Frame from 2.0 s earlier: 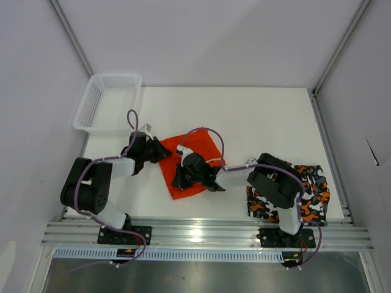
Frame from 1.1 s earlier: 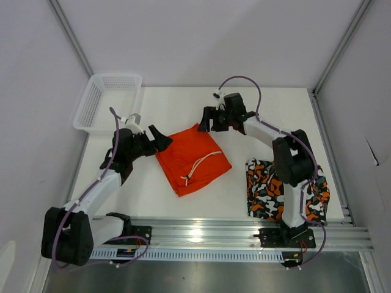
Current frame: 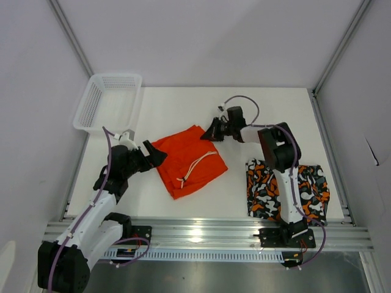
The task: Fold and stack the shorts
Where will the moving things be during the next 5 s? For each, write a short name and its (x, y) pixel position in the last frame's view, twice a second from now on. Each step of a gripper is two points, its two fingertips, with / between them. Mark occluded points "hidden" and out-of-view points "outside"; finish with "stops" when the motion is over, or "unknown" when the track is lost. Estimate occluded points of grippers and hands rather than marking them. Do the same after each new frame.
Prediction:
orange drawstring shorts: (189, 161) (181, 162) (172, 167) (172, 167) (175, 165) (179, 163) (181, 162) (181, 162) (186, 160) (204, 160) (224, 164)
robot's left gripper: (151, 159)/(166, 154) (148, 160)/(163, 154) (143, 166)/(159, 159) (132, 168)/(148, 159) (135, 173)/(151, 164) (144, 175)/(158, 167) (147, 170)/(159, 164) (150, 168)/(156, 165) (157, 163)/(157, 163) (177, 155)/(177, 155) (201, 156)/(201, 156)
robot's right gripper: (202, 138)/(202, 138) (199, 168)/(209, 171) (203, 161)/(220, 162) (190, 159)/(203, 159) (198, 162)/(198, 162) (207, 158)/(207, 158) (207, 158)/(207, 158) (206, 159)/(206, 159) (210, 158)/(210, 158) (230, 150)/(230, 150) (257, 149)/(257, 149)

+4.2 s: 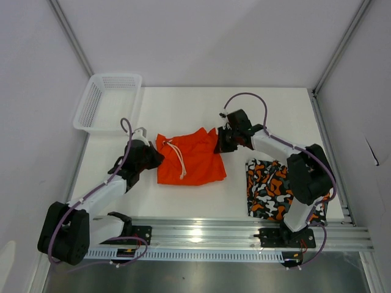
orange drawstring shorts: (191, 158) (211, 161) (232, 165) (214, 173) (208, 177) (209, 177) (209, 177) (208, 176) (208, 176) (209, 177) (216, 176)
robot's left gripper: (163, 157)/(163, 157) (185, 153)/(185, 153) (203, 160)/(203, 160) (187, 173)/(187, 173) (178, 176)/(190, 174) (174, 169)/(189, 166) (184, 165)/(193, 164) (182, 168)/(193, 166) (185, 168)/(195, 168) (191, 171)/(191, 171) (199, 167)/(199, 167)
robot's right gripper: (216, 152)/(216, 152) (239, 147)/(239, 147) (257, 152)/(257, 152) (227, 171)/(227, 171) (225, 177)/(236, 178) (229, 173)/(242, 176) (226, 171)/(233, 172) (227, 172)/(231, 172) (227, 172)/(231, 172) (228, 171)/(228, 171) (227, 166)/(227, 166)

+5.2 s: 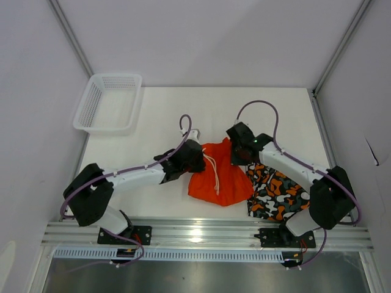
orange drawstring shorts: (220, 174) (263, 172) (283, 182) (285, 188) (288, 190) (288, 190) (288, 190) (288, 190) (289, 189) (286, 188) (285, 188)
robot's left gripper: (205, 164)/(205, 164) (238, 164)/(238, 164) (262, 176)/(262, 176) (263, 183)/(263, 183) (267, 189)/(268, 189) (252, 187)/(269, 193) (248, 176)/(265, 183) (268, 186)/(276, 191) (266, 196)/(271, 198) (254, 176)/(268, 182) (198, 155)/(217, 158)
robot's right gripper: (235, 163)/(235, 163) (277, 157)/(277, 157) (303, 170)/(303, 170) (303, 179)/(303, 179) (307, 180)/(307, 181) (316, 168)/(324, 181) (306, 153)/(311, 160) (296, 166)/(296, 166) (292, 169)/(292, 169) (293, 143)/(301, 155) (256, 132)/(273, 136)

